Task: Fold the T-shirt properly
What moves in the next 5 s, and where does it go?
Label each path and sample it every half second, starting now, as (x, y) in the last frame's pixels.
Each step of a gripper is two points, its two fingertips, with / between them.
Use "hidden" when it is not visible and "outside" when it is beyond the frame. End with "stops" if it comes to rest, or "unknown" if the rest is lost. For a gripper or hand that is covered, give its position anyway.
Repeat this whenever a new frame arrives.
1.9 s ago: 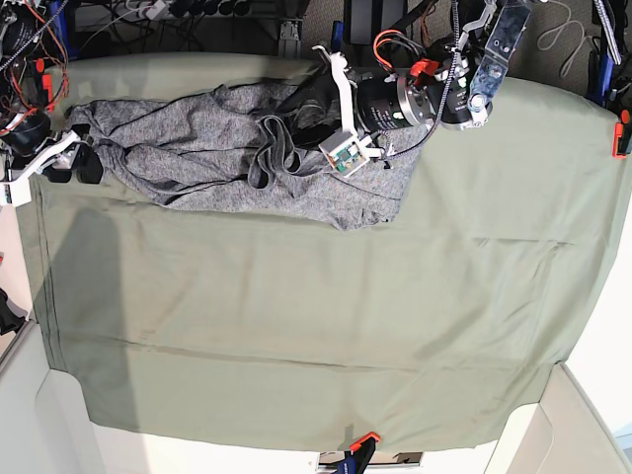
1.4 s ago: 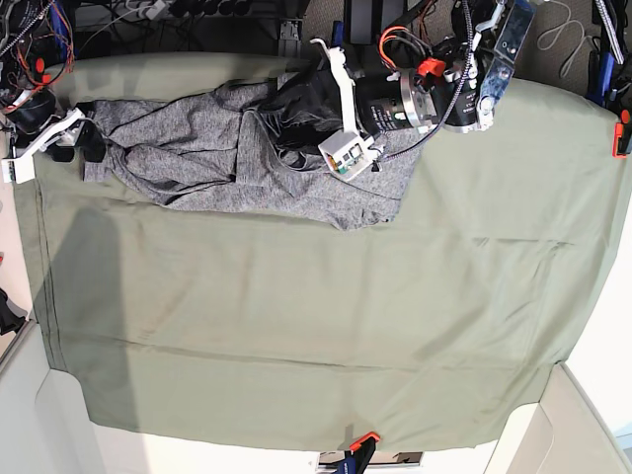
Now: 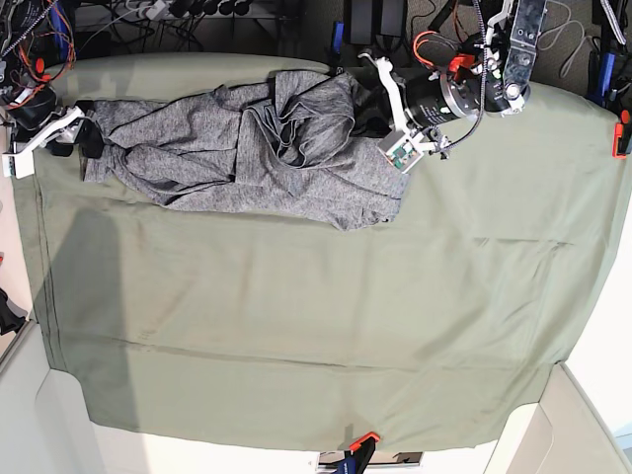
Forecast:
grey T-shirt: (275, 151) (277, 150) (281, 150) (287, 149) (294, 148) (317, 147) (340, 146) stops
robot's left gripper: (347, 128)/(346, 127) (289, 106)/(288, 105) (259, 127)/(258, 126) (275, 146)/(274, 144) (387, 206)/(385, 204) (484, 228)/(483, 227) (485, 225)/(483, 224) (473, 223)/(472, 222) (520, 239)/(519, 239) (518, 218)/(517, 217) (518, 218)/(517, 217)
robot's right gripper: (93, 158)/(68, 157) (91, 158)/(66, 156) (98, 160)/(72, 159) (124, 166)/(98, 168) (126, 176)/(125, 176) (334, 177)/(332, 177) (414, 181)/(413, 182) (464, 145)/(446, 167) (408, 213)/(399, 221) (335, 191)/(335, 191) (454, 127)/(454, 127)

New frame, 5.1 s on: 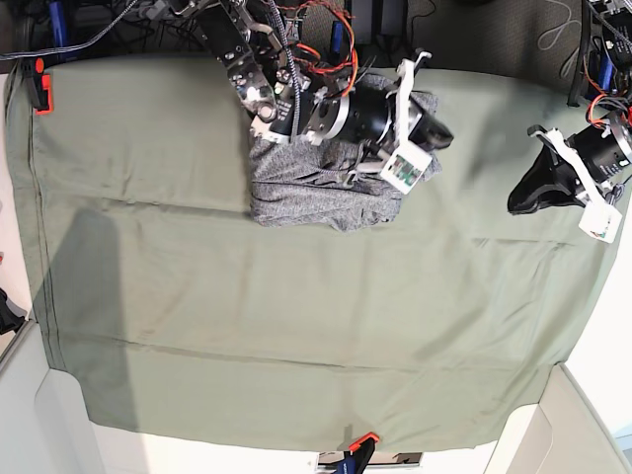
grey T-shirt: (340, 146) (337, 147) (334, 148) (335, 151) (343, 158) (350, 166) (348, 177) (323, 181) (301, 181) (301, 179) (305, 187)
robot's left gripper: (510, 206)/(508, 205) (402, 109)/(401, 108) (375, 73)/(374, 72) (389, 100)/(388, 98) (394, 130)/(393, 128) (432, 157)/(432, 155) (438, 212)/(437, 211) (358, 238)/(357, 237) (363, 265)/(362, 264) (366, 184)/(365, 182) (349, 171)/(348, 170)
robot's right gripper: (441, 154)/(441, 154) (272, 292)/(272, 292) (260, 250)/(260, 250) (264, 271)/(264, 271) (264, 268)/(264, 268) (261, 266)/(261, 266) (262, 267)/(262, 267) (263, 266)/(262, 266) (211, 249)/(211, 249) (227, 195)/(227, 195) (237, 193)/(237, 193)

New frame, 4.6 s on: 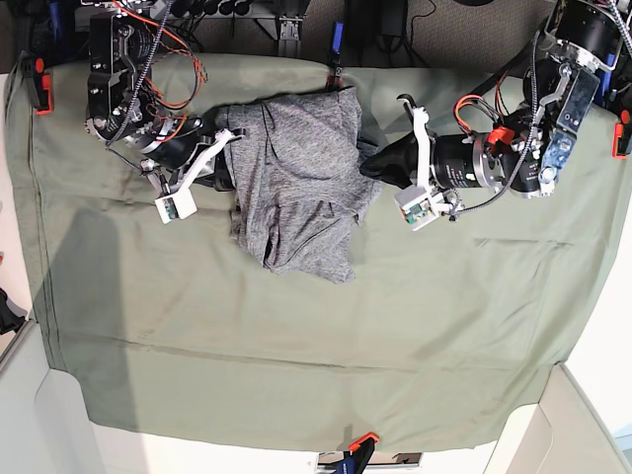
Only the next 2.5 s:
grey T-shirt: (301, 179) (306, 189) (310, 197) stops
robot's left gripper: (362, 165)/(361, 163) (354, 181)/(353, 180) (356, 256)/(355, 255) (384, 262)/(383, 261) (473, 174)/(472, 173) (498, 13)/(497, 12)
robot's right gripper: (230, 191)/(230, 191) (236, 193)/(236, 193) (236, 193)/(236, 193) (230, 198)/(230, 198) (154, 187)/(154, 187) (129, 53)/(129, 53)

